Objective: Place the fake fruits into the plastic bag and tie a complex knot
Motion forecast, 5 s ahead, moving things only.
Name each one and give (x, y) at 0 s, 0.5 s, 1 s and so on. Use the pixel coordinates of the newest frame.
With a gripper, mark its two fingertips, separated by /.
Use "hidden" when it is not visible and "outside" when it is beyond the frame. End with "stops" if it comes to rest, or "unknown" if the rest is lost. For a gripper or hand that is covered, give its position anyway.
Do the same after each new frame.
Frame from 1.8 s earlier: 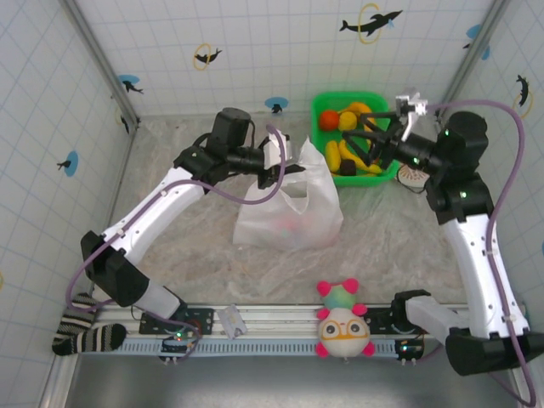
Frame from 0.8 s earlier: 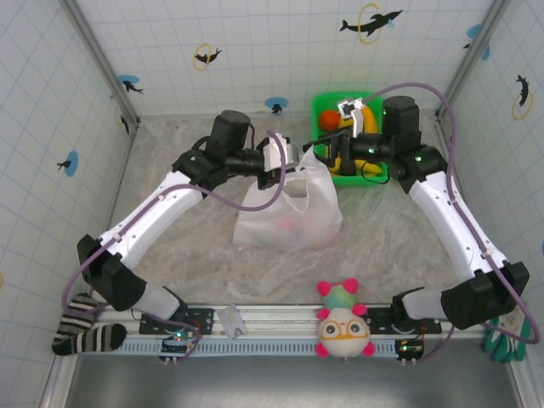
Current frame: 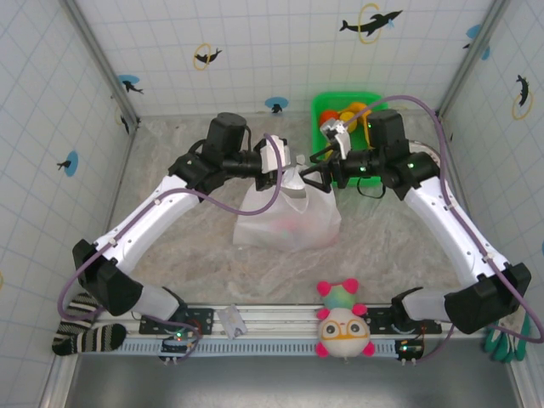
robot's left gripper: (301, 168)/(301, 169) (300, 169)/(300, 170) (300, 169)/(300, 170) (301, 171)/(301, 171) (302, 173)/(302, 174) (301, 168)/(302, 181) (299, 148)/(304, 179) (305, 162)/(305, 165) (301, 166)/(302, 174) (301, 155)/(304, 181) (302, 148)/(309, 179)
robot's right gripper: (298, 177)/(310, 161) (295, 183)/(305, 170) (310, 168)/(322, 153) (332, 195)/(342, 173) (315, 193)/(322, 175) (314, 177)/(314, 177) (315, 178)/(315, 178) (316, 177)/(316, 176) (320, 173)/(320, 172) (321, 172)/(321, 172) (324, 173)/(324, 172)

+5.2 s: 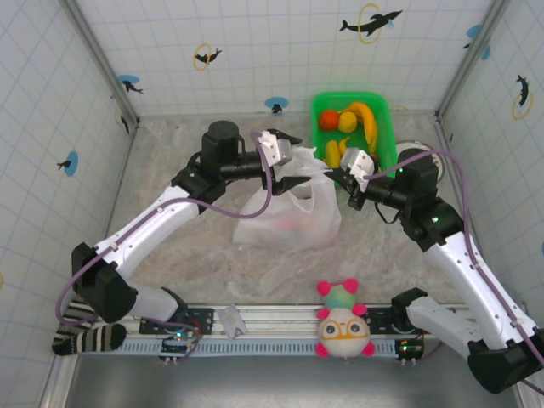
robot's left gripper: (302, 144)/(310, 178) (310, 152)/(314, 176) (314, 164)/(314, 165) (313, 151)/(316, 176) (318, 152)/(321, 171) (320, 162)/(320, 162) (319, 162)/(319, 162) (318, 166)/(318, 166) (306, 156)/(307, 179) (310, 158)/(311, 180) (306, 148)/(309, 176)
robot's right gripper: (325, 172)/(325, 172) (324, 172)/(325, 172) (327, 169)/(328, 168) (330, 169)/(330, 169) (330, 170)/(330, 169) (332, 167)/(333, 166) (326, 178)/(343, 148) (314, 168)/(317, 161) (315, 166)/(315, 165) stops

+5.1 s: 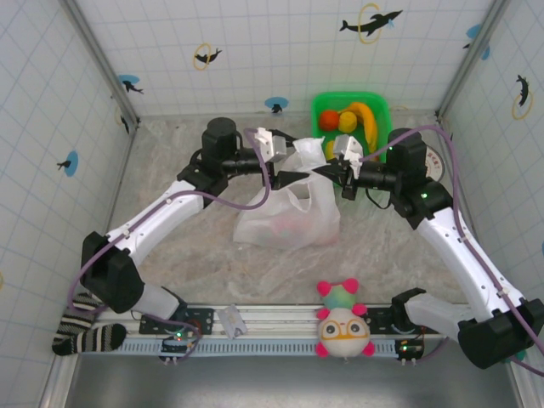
robot's left gripper: (305, 146)/(308, 175) (303, 146)/(305, 178) (312, 160)/(312, 174) (312, 166)/(312, 167) (312, 166)/(312, 167) (311, 166)/(311, 167) (311, 166)/(311, 167) (312, 168)/(312, 168) (309, 158)/(310, 170) (294, 152)/(299, 175) (300, 159)/(302, 187)
robot's right gripper: (313, 168)/(313, 168) (312, 170)/(312, 169) (312, 170)/(313, 169) (315, 180)/(321, 161) (334, 128)/(348, 111) (306, 161)/(321, 139) (304, 180)/(318, 155) (302, 182)/(312, 164) (305, 177)/(307, 174) stops

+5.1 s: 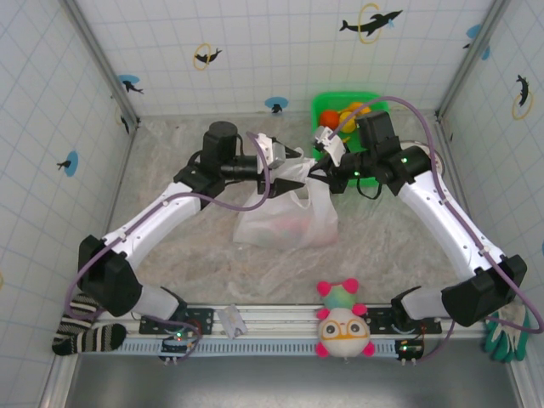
robot's left gripper: (301, 158)/(303, 185) (303, 155)/(305, 180) (305, 162)/(306, 180) (304, 172)/(304, 181) (303, 178)/(303, 179) (303, 178)/(303, 179) (301, 175)/(301, 178) (288, 167)/(292, 189) (288, 176)/(288, 177) stops
robot's right gripper: (306, 174)/(306, 174) (308, 179)/(308, 178) (308, 178)/(308, 178) (309, 178)/(310, 177) (311, 191)/(317, 173) (303, 186)/(310, 167) (302, 182)/(303, 179) (299, 178)/(300, 178) (300, 179)/(301, 178) (300, 174)/(301, 173) (305, 176)/(305, 176)

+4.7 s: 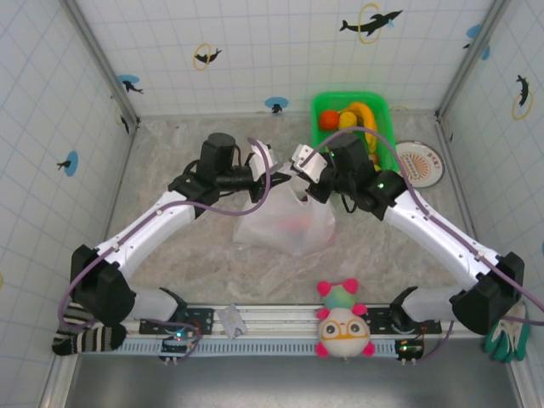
robot's left gripper: (290, 177)/(290, 178) (279, 159)/(284, 171) (276, 129)/(281, 142) (300, 157)/(300, 175) (305, 169)/(304, 187) (303, 177)/(303, 188) (304, 181)/(303, 182) (304, 181)/(304, 182) (304, 179)/(304, 179) stops
robot's right gripper: (300, 174)/(300, 173) (309, 179)/(309, 179) (309, 180)/(310, 180) (311, 177)/(311, 176) (310, 176)/(311, 176) (311, 178)/(311, 178) (310, 178)/(310, 177) (310, 177)/(310, 177) (315, 177)/(316, 177) stops

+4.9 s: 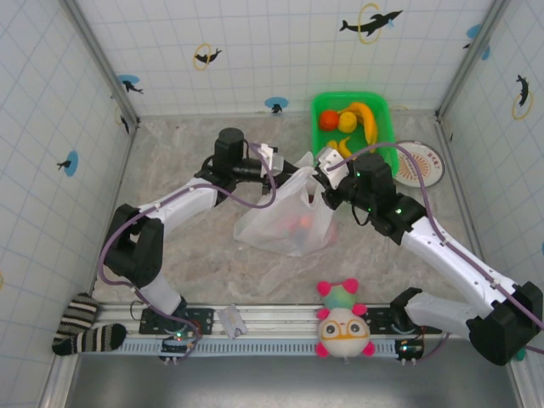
robot's right gripper: (313, 174)/(313, 173) (313, 174)/(313, 174) (312, 175)/(312, 174) (314, 176)/(314, 176) (314, 177)/(314, 177) (312, 182)/(320, 173) (347, 185)/(369, 169) (329, 205)/(338, 201) (324, 198)/(335, 193) (324, 191)/(336, 185) (325, 190)/(334, 184)

